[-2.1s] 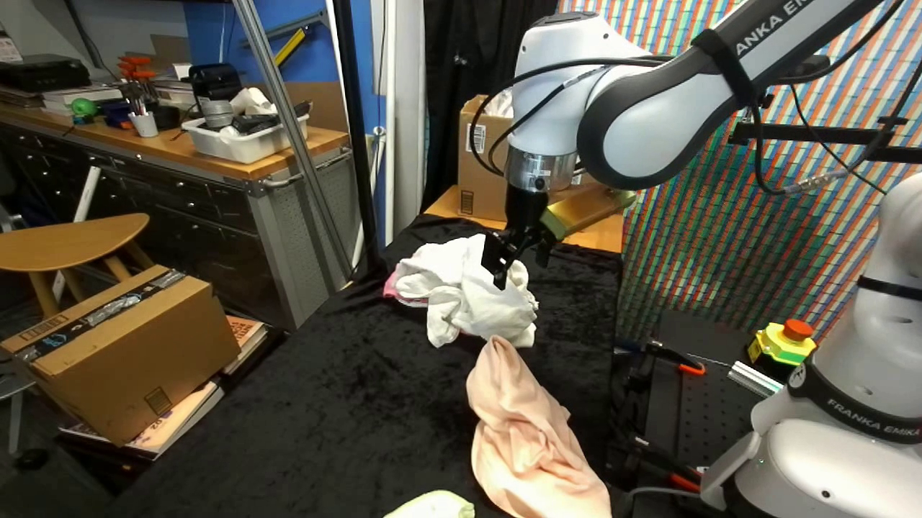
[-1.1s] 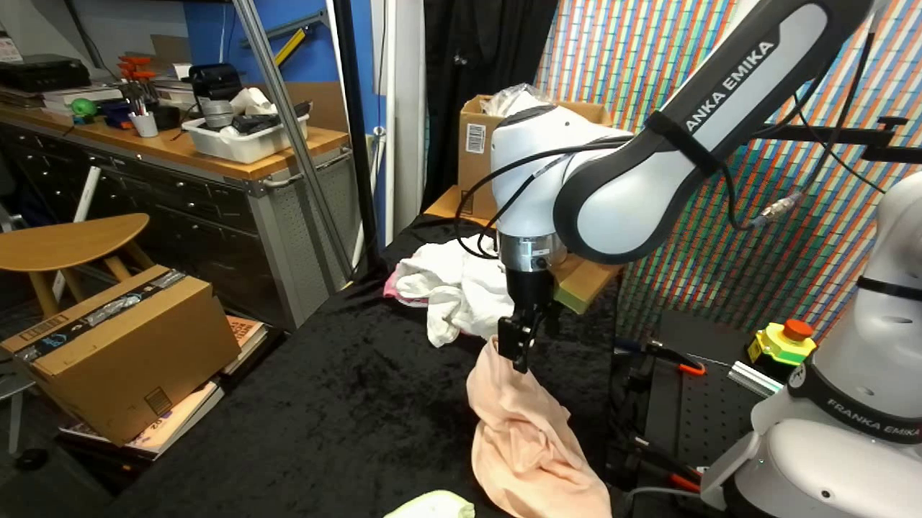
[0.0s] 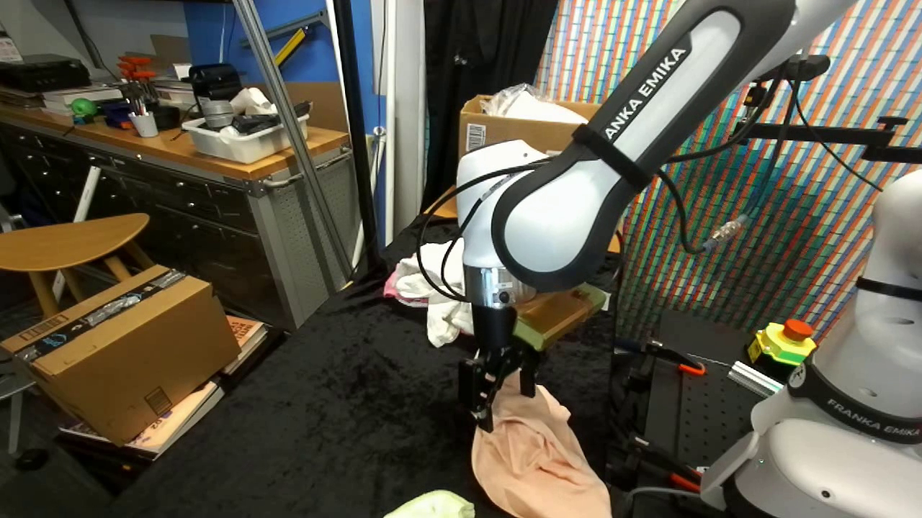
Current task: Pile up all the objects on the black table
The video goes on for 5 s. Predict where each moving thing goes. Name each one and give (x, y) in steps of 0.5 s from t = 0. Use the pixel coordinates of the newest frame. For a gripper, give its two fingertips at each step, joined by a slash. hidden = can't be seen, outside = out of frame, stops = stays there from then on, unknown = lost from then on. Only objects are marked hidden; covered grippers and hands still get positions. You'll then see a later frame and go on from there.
peach cloth: (532, 442) (532, 445) (533, 449) (533, 449) (531, 435) (523, 412) (492, 365) (461, 318) (447, 299) (449, 303) (451, 308)
gripper: (526, 394)/(488, 426) (522, 403)/(486, 436) (519, 391)/(485, 429) (518, 395)/(490, 429) (512, 401)/(504, 413) (502, 365)/(498, 371) (473, 290)/(468, 295) (461, 257)/(454, 259) (455, 257)/(448, 259) (465, 270)/(458, 272) (470, 273)/(454, 276)

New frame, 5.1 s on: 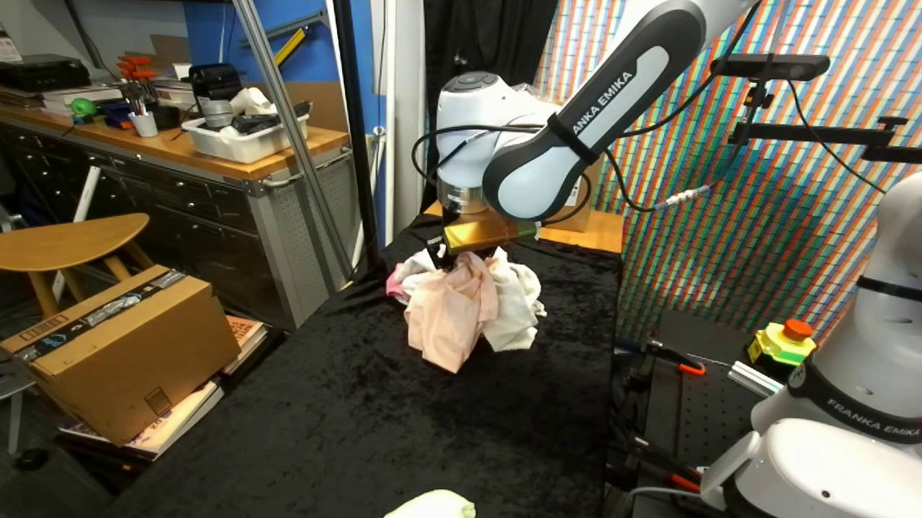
gripper: (473, 271)/(450, 277) (487, 242)/(445, 258) (511, 233)/(472, 257) (562, 260)/(539, 295) (577, 299)/(570, 343) (555, 348)/(553, 404) (513, 391)/(503, 454) (476, 477)/outside outside outside outside

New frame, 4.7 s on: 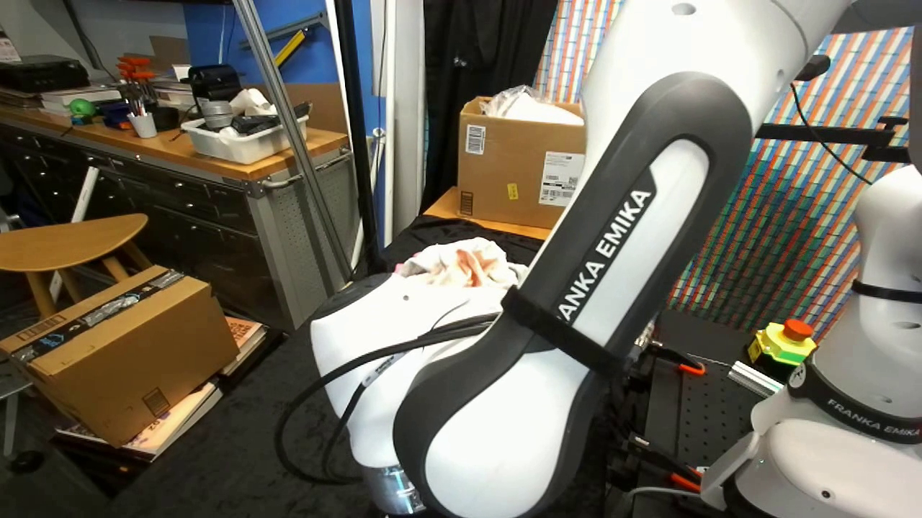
pale yellow-green cloth: hidden hidden hidden hidden (432, 466) (429, 420) (428, 345) (449, 313) (473, 305) (477, 318) (468, 340)
gripper: outside outside outside outside (451, 488)/(448, 495) (434, 384)/(431, 389) (431, 319)/(426, 322) (458, 286)/(453, 287) (495, 277)/(490, 277) (493, 292)/(488, 292) (501, 297)/(474, 296)

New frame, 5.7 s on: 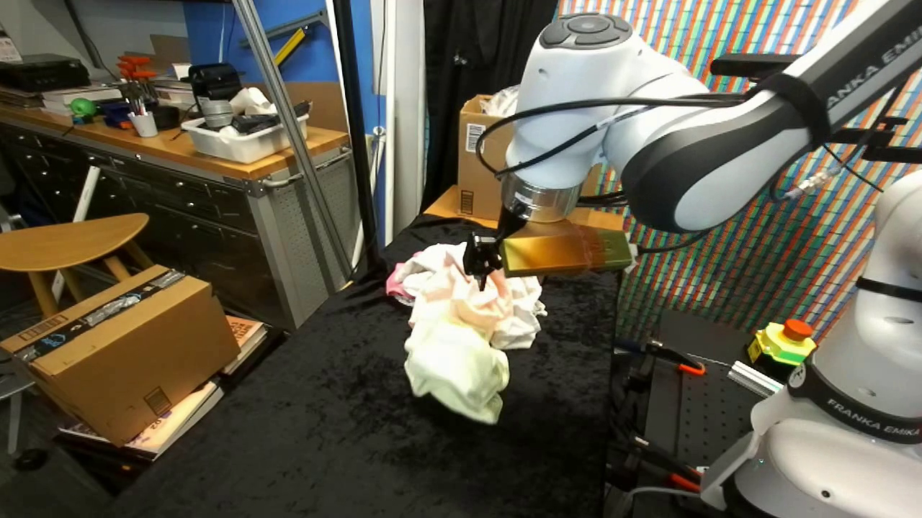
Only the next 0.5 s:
pale yellow-green cloth: (455, 368) (453, 391)
gripper: (536, 280)/(482, 285) (613, 282)/(561, 312)

